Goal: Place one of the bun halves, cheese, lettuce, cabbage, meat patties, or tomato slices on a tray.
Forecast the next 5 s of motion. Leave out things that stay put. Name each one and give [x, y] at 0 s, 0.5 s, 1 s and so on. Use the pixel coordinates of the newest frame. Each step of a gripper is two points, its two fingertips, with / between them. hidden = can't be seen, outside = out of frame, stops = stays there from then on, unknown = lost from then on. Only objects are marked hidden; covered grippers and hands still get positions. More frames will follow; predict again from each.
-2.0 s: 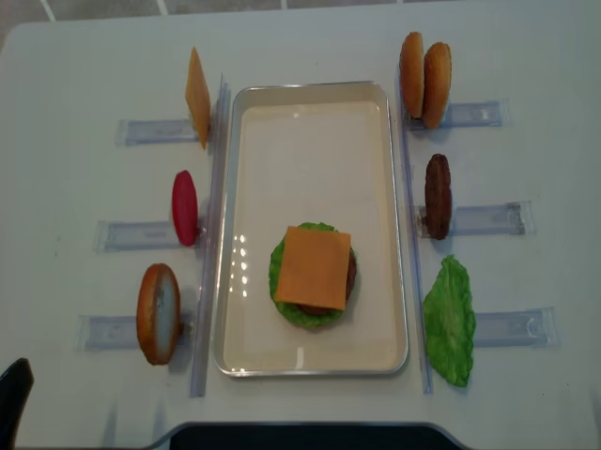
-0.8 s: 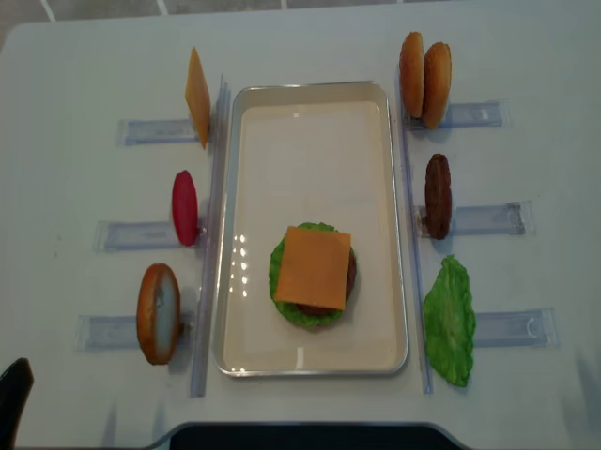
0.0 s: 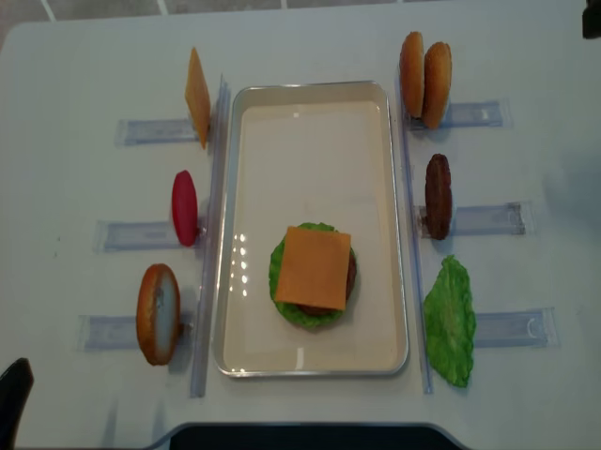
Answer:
right gripper: [589, 2]/[585, 26] outside outside outside outside outside outside [388, 46]/[430, 48] [389, 44]/[431, 45] [387, 46]/[429, 47] [384, 58]/[426, 58]

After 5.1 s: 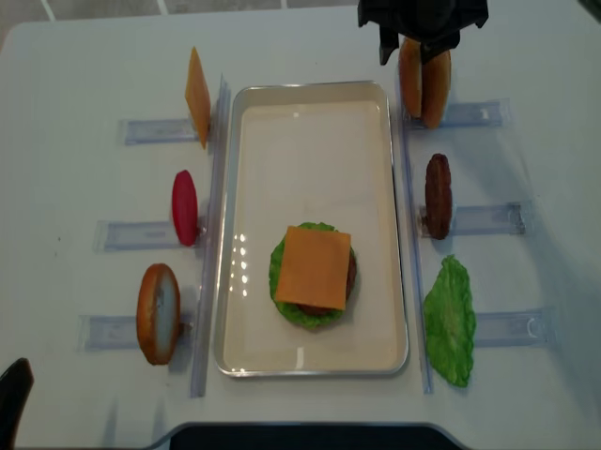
sesame top bun half: [410, 75] [409, 75] [411, 77] [411, 52] [401, 30] [403, 27] [396, 75] [378, 139] [361, 185] [329, 210] [314, 228]
right gripper: [383, 62]/[424, 62] [393, 70]/[421, 68] [399, 73]/[423, 69] [400, 40]/[426, 39] [392, 15]/[420, 14] [399, 8]/[421, 19] [391, 52]/[409, 65] [377, 122]/[390, 137] [364, 172]/[373, 187] [331, 195]/[342, 210] [315, 212]/[327, 227]

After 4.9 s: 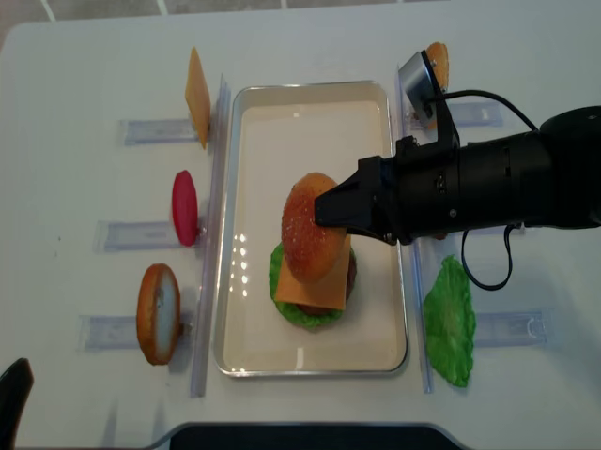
sesame top bun half: [315, 227] [312, 234] [306, 243] [305, 245] [308, 246] [305, 254] [305, 254] [309, 255] [313, 256] [317, 258] [319, 260]
right gripper: [316, 211]/[327, 226] [313, 217]/[324, 232] [306, 228]/[318, 242] [305, 230]/[318, 244] [306, 231]/[319, 245] [304, 238]/[317, 251] [303, 238]/[316, 252] [306, 240]/[320, 255] [312, 236]/[326, 252] [318, 231]/[333, 250] [327, 205]/[340, 219]

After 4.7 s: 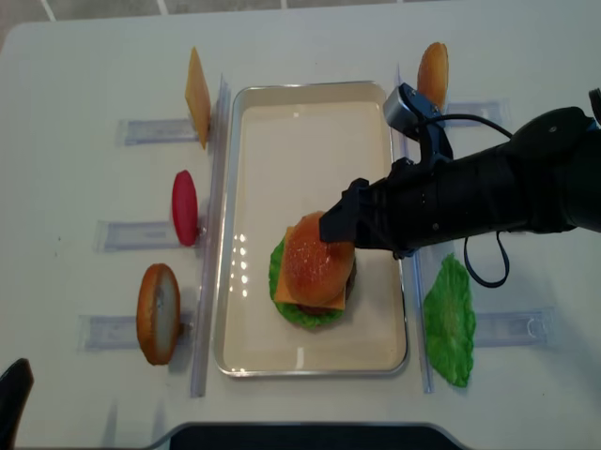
right gripper: [320, 230]/[335, 248] [331, 191]/[342, 203] [343, 152]/[349, 157] [434, 112]/[435, 137] [526, 71]/[520, 117] [555, 84]/[558, 130] [568, 100]/[573, 144] outside outside outside outside

